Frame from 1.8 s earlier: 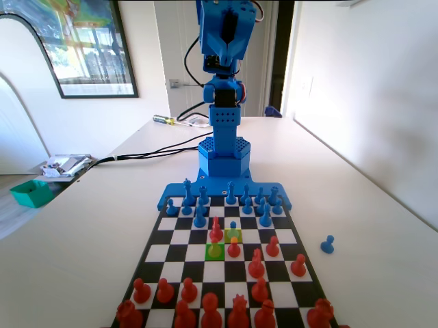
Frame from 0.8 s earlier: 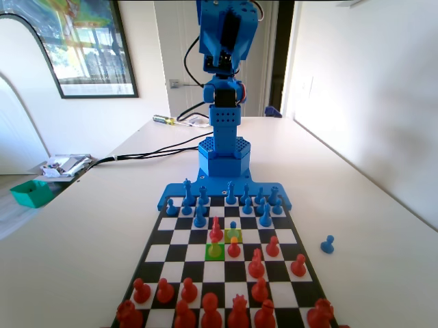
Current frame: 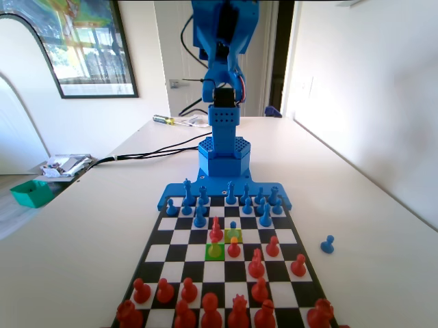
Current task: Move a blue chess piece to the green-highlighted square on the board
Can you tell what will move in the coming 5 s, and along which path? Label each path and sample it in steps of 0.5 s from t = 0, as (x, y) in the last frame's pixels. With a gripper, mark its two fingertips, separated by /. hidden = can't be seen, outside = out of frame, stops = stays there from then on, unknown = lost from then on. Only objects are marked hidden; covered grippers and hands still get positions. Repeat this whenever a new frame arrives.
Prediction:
red pawn: (215, 249) (215, 249) (215, 249) (215, 249) (215, 249) (215, 249) (215, 249) (215, 249) (194, 242) (155, 231) (123, 223)
gripper: (215, 90)/(225, 91) (184, 154)/(192, 155) (180, 218)/(187, 219) (194, 257)/(201, 258) (203, 255)/(210, 256) (209, 258)/(216, 259) (210, 257)/(217, 257) (211, 258)/(213, 258) (196, 257)/(198, 258) (141, 225)/(142, 226) (123, 236)/(124, 237)

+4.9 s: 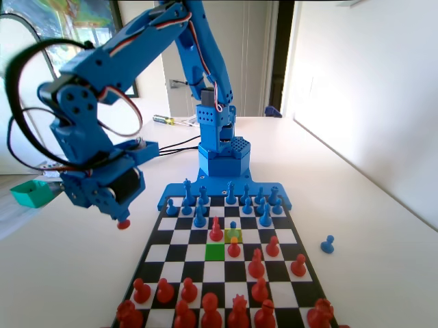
red pawn: (123, 221) (127, 227) (131, 232) (134, 236) stops
gripper: (121, 231)/(122, 232) (130, 242)/(131, 243) (137, 232)/(144, 233) (155, 202)/(161, 202) (215, 215)/(221, 215) (226, 223)/(231, 224) (227, 231)/(232, 231) (228, 233)/(234, 233) (228, 235)/(237, 236) (227, 241)/(237, 241) (227, 246)/(234, 246)

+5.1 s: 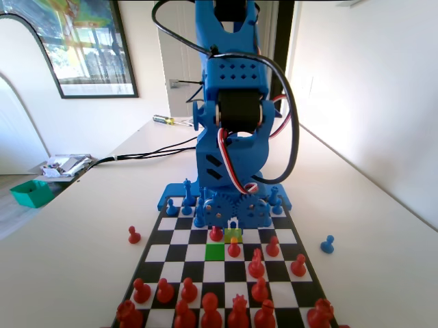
blue pawn: (233, 232) (233, 232) (224, 220) (204, 231) (200, 249) (209, 252) (214, 249) stops
gripper: (227, 246)/(234, 246) (228, 243)/(229, 243) (224, 228)/(226, 228) (198, 235)/(199, 235) (189, 268)/(191, 268) (209, 258)/(211, 258) (209, 259)/(218, 260) (203, 242)/(218, 243) (201, 165)/(203, 165) (220, 108)/(220, 108) (220, 115)/(220, 115)

